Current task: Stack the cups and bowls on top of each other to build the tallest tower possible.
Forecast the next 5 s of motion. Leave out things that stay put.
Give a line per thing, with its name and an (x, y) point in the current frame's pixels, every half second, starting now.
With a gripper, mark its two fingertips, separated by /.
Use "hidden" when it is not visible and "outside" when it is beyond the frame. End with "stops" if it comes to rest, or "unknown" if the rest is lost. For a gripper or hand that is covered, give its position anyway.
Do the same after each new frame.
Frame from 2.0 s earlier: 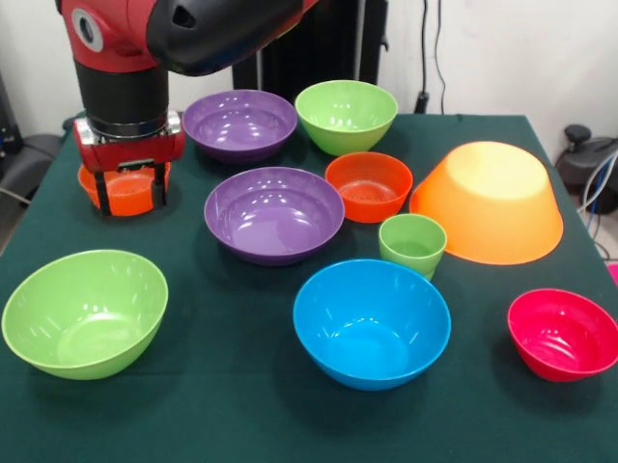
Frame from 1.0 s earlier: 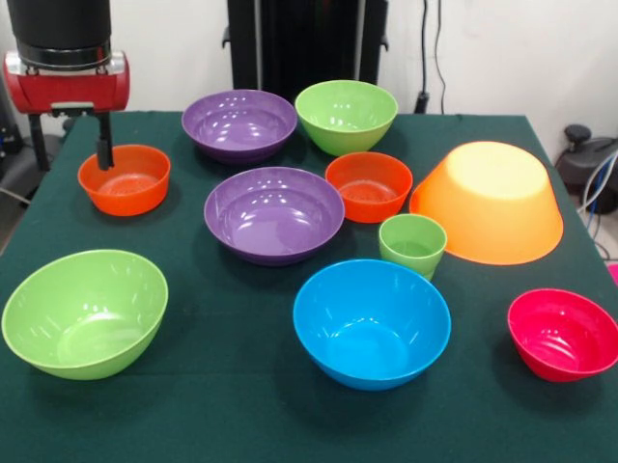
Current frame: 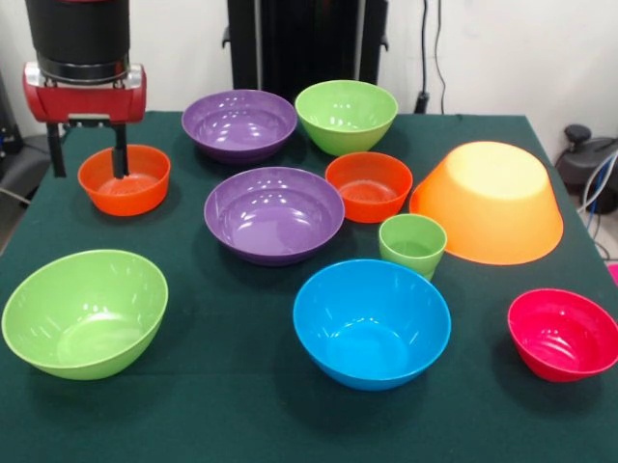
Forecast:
gripper: (119, 177)/(78, 177) (134, 189)/(93, 189) (154, 194)/(114, 195) (167, 195)/(126, 195) (182, 213)/(141, 215) (197, 231)/(155, 235) (199, 239)/(157, 245) (182, 247)/(139, 254) (169, 257)/(128, 264) (179, 267)/(141, 275) (183, 277)/(147, 284)

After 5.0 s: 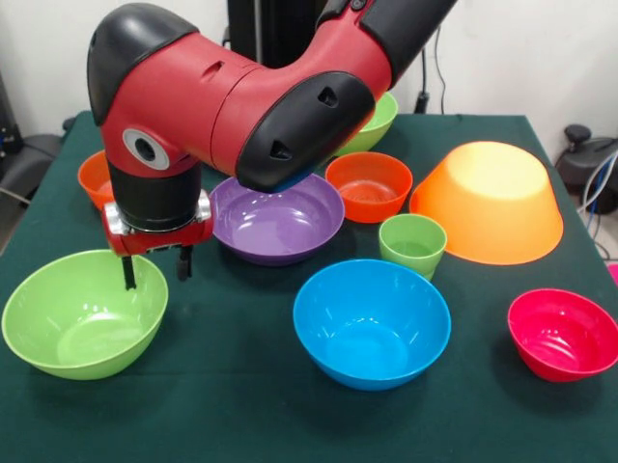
gripper: (183, 278)/(146, 285) (182, 280)/(146, 287) (183, 283)/(147, 290) (183, 288)/(147, 296) (191, 295)/(156, 305) (192, 297)/(157, 309) (191, 302)/(156, 315) (193, 308)/(158, 321) (194, 310)/(159, 323) (193, 310)/(158, 323) (187, 309)/(152, 321)

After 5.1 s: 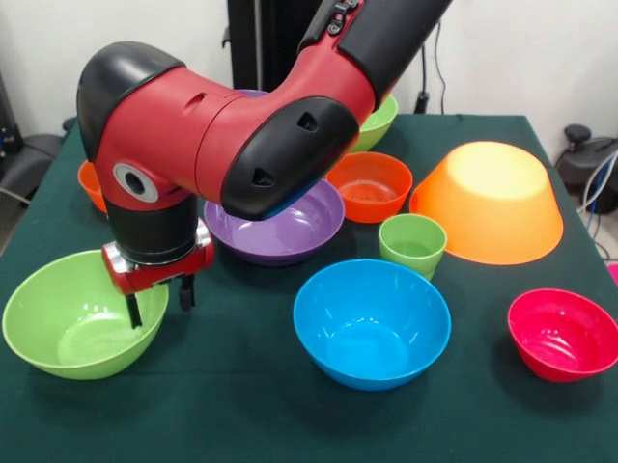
green bowl: (85, 314) (85, 314) (85, 314) (85, 315) (80, 317) (76, 319) stops
gripper: (187, 309)/(152, 321) (184, 308)/(149, 321) (175, 307)/(140, 319) (172, 306)/(137, 319) (162, 304)/(126, 315) (156, 301)/(120, 312) (151, 299)/(115, 311) (152, 299)/(116, 311) (151, 300)/(115, 312) (153, 301)/(116, 313) (158, 303)/(123, 315)

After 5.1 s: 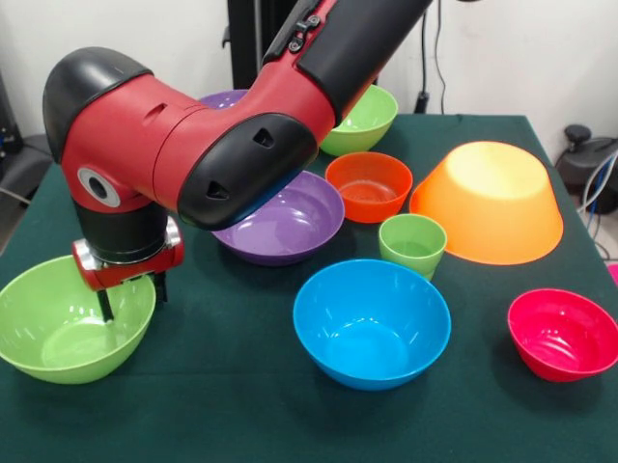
green bowl: (73, 319) (72, 321) (66, 325) (63, 326) (63, 325) (64, 323) (80, 311) (74, 308) (71, 307) (71, 305) (77, 304)
gripper: (159, 303)/(124, 315) (157, 303)/(122, 315) (143, 302)/(107, 313) (134, 300)/(97, 310) (136, 300)/(100, 311) (160, 294)/(124, 305) (164, 292)/(158, 294) (152, 285)/(152, 285) (147, 284)/(147, 284) (136, 254)/(136, 254) (131, 202)/(131, 202)

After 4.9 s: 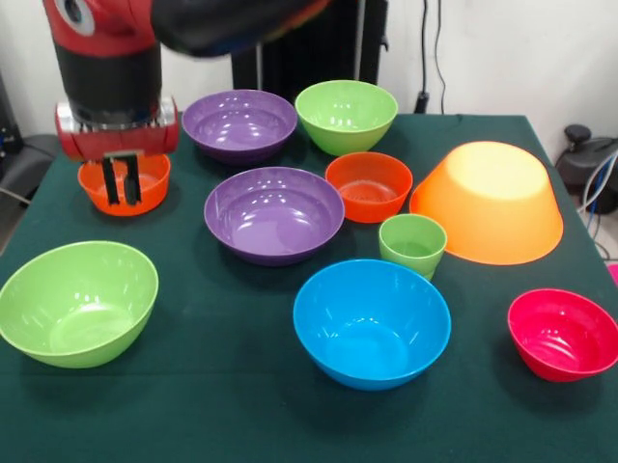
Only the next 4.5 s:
gripper: (132, 206)/(132, 206) (120, 164)/(120, 164) (115, 155)/(115, 155) (124, 167)/(119, 167) (140, 168)/(98, 170) (140, 167)/(98, 170) (141, 168)/(99, 171) stops

